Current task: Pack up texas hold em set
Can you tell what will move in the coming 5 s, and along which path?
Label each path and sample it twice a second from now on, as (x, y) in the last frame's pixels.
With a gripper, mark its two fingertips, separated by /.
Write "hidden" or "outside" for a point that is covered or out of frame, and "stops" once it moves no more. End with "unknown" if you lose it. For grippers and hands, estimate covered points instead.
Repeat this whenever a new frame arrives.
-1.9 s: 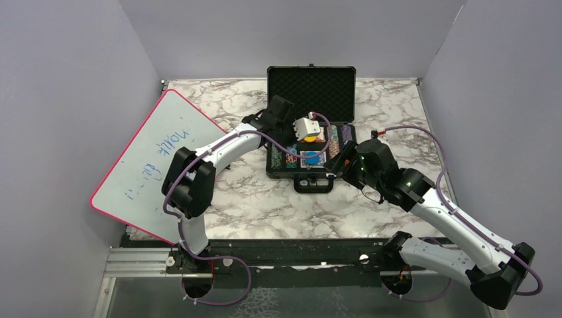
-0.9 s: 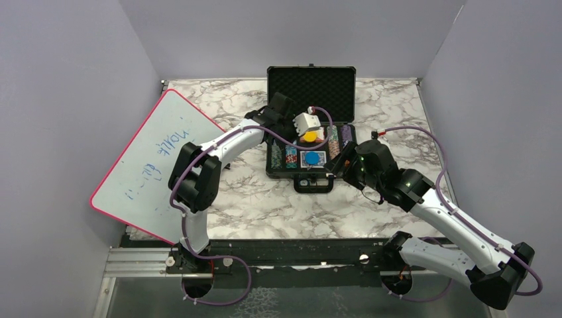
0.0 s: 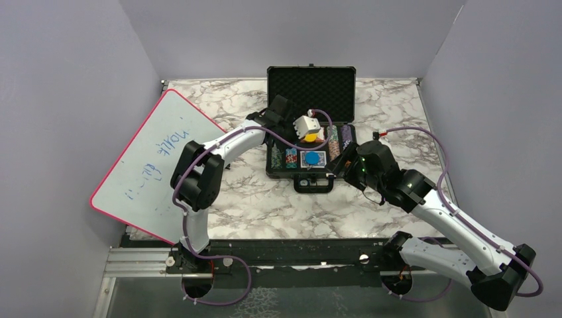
robot's left gripper: (294, 147)/(294, 147) (294, 142)/(295, 144) (273, 139)/(281, 145) (263, 154)/(274, 155) (267, 159)/(277, 161) (280, 179)/(288, 182) (284, 179)/(293, 182) (258, 140)/(273, 142) (248, 135)/(265, 135) stops
robot's right gripper: (327, 165)/(343, 175) (329, 166)/(345, 176) (327, 184)/(346, 191) (322, 186)/(338, 190) (327, 182)/(334, 184) (336, 171)/(345, 173) (336, 161)/(349, 165) (301, 180)/(315, 178) (296, 183)/(303, 180) (294, 177)/(299, 175) (301, 179)/(302, 179)

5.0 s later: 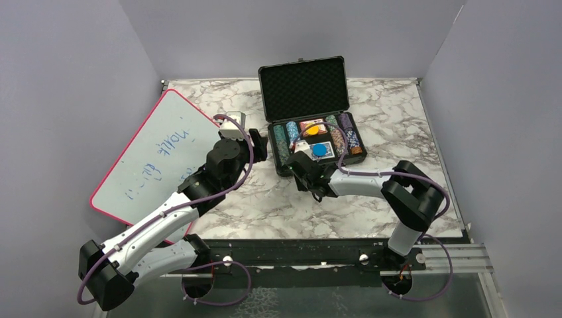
blue and white poker chip: hidden (310, 199) (306, 206) (306, 206) (306, 206) (308, 206) (309, 200) (305, 182) (300, 179) (300, 174) hidden
robot's left gripper: (250, 137)/(266, 138) (250, 138)/(266, 138) (249, 142)/(265, 142) (244, 149)/(262, 148) (242, 151)/(263, 151) (247, 161)/(270, 161) (265, 179)/(283, 182) (291, 184)/(301, 187) (297, 184)/(301, 184) (299, 178)/(299, 178) (309, 162)/(309, 162)
robot's right gripper: (301, 180)/(302, 179) (313, 192)/(315, 191) (305, 196)/(317, 193) (300, 207)/(312, 203) (300, 207)/(310, 205) (301, 206)/(309, 204) (306, 194)/(315, 194) (302, 180)/(309, 184) (297, 179)/(304, 183) (301, 169)/(313, 178) (330, 154)/(342, 166)

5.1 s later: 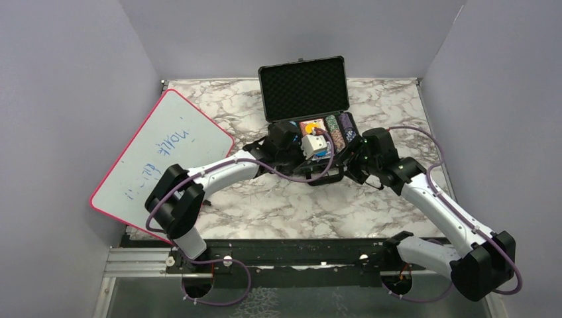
black poker set case: (311, 119) (311, 119) (311, 119) (311, 119) (311, 119) (311, 119) (311, 119) (311, 121) (315, 131) (317, 140) (316, 147)
robot's left gripper: (307, 163)/(307, 163) (300, 161)/(300, 161) (296, 153)/(299, 160) (278, 121)/(287, 129) (260, 91)/(270, 91) (257, 83)/(262, 83) (262, 83)/(262, 83) (260, 88)/(261, 88) (264, 109)/(264, 109) (274, 140)/(284, 143) (305, 179)/(308, 188)
robot's right gripper: (332, 159)/(344, 172) (334, 163)/(345, 175) (334, 163)/(345, 175) (334, 164)/(346, 176) (334, 164)/(346, 176) (334, 166)/(346, 177) (336, 166)/(347, 177) (340, 160)/(352, 171) (344, 156)/(357, 168) (350, 156)/(364, 168) (349, 161)/(364, 171)

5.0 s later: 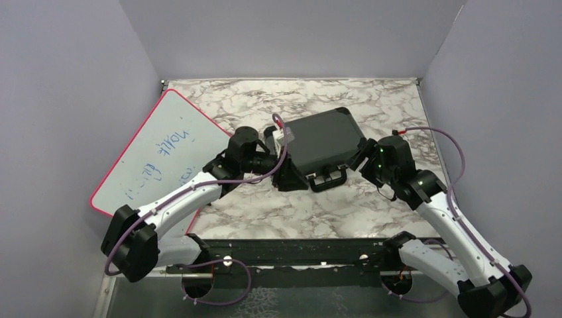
robot's left gripper: (306, 177)/(309, 185) (294, 156)/(300, 158) (292, 158)/(295, 158) (292, 156)/(295, 157) (292, 156)/(295, 157) (292, 156)/(295, 157) (290, 156)/(295, 157) (295, 156)/(298, 157) stops
robot's right gripper: (347, 161)/(362, 172) (323, 175)/(339, 185) (316, 178)/(331, 187) (314, 178)/(329, 186) (312, 171)/(326, 179) (311, 163)/(326, 171) (326, 153)/(337, 158) (332, 177)/(334, 178) (329, 177)/(332, 178) stops

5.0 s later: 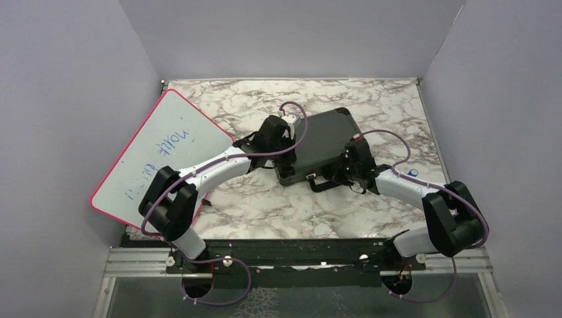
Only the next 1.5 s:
robot's left gripper: (295, 158)/(296, 159) (296, 158)/(296, 158) (280, 137)/(287, 139) (213, 133)/(241, 138)
robot's right gripper: (329, 177)/(329, 177) (328, 177)/(328, 177) (345, 149)/(356, 153) (381, 149)/(402, 156)

